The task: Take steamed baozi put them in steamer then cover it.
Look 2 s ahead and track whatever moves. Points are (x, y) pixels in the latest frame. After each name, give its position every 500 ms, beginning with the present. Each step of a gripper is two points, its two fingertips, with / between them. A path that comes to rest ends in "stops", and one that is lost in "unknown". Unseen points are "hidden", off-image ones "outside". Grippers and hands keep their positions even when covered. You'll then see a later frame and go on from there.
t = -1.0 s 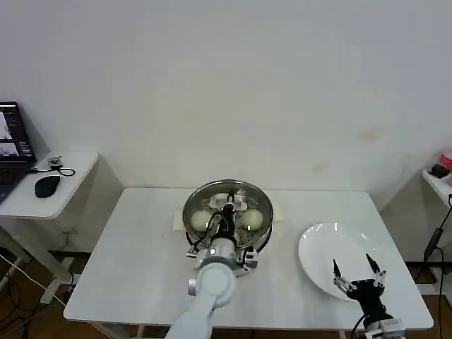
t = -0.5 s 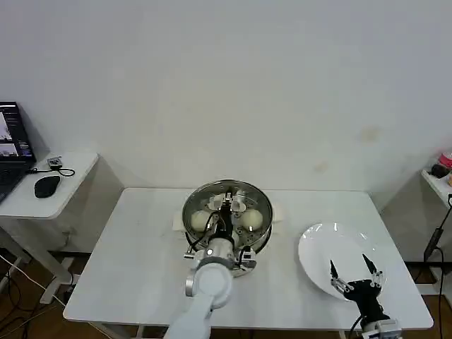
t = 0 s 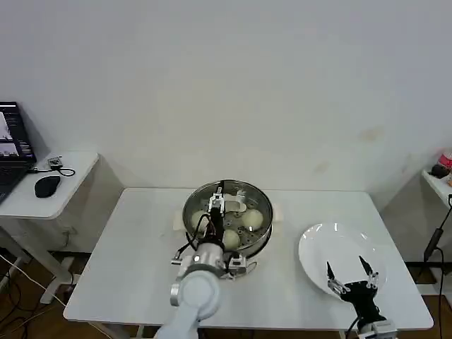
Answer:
robot's left gripper: (227, 184)/(229, 202) (221, 190)/(228, 208) (140, 208)/(171, 217) (102, 260)/(135, 258) (96, 279)/(128, 275)
robot's right gripper: (330, 258)/(357, 253) (328, 260)/(355, 255) (322, 262)/(349, 256) (312, 270)/(339, 264) (302, 277)/(328, 270)

